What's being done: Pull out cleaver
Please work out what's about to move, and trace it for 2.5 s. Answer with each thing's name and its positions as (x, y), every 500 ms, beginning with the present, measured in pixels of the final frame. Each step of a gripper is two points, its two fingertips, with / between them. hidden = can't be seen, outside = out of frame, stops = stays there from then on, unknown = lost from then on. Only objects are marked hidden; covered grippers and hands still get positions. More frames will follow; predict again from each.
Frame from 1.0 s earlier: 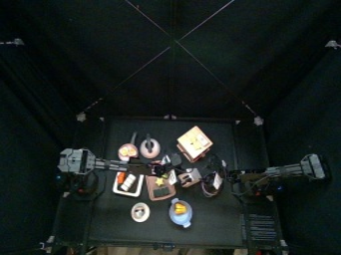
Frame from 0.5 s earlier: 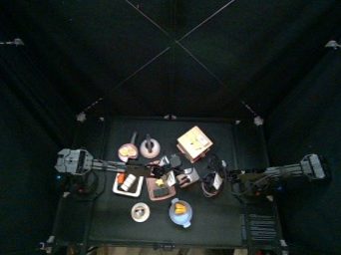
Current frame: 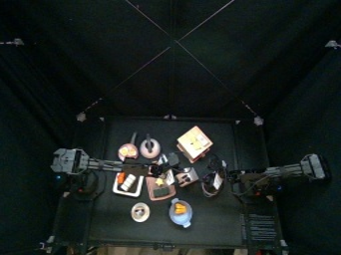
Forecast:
right gripper: (201, 181)/(204, 166) (200, 181)/(202, 165) (198, 180)/(199, 166) (197, 179)/(195, 167) stops

